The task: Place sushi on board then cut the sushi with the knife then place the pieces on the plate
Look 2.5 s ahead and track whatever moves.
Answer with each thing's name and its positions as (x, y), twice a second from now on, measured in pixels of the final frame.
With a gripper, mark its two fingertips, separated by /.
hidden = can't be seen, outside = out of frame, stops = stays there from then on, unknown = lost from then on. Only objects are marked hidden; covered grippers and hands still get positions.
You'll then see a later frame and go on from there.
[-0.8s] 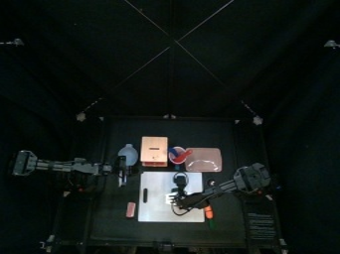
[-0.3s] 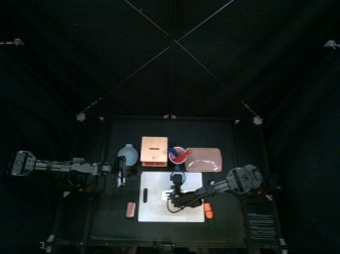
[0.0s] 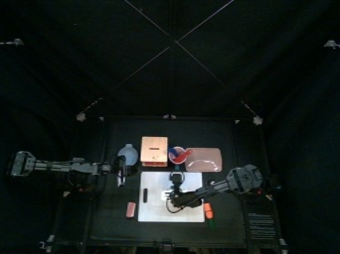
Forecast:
right gripper: (169, 196)/(180, 194) (169, 190)/(181, 186) (180, 152)/(186, 156) (179, 150)/(186, 155) stops

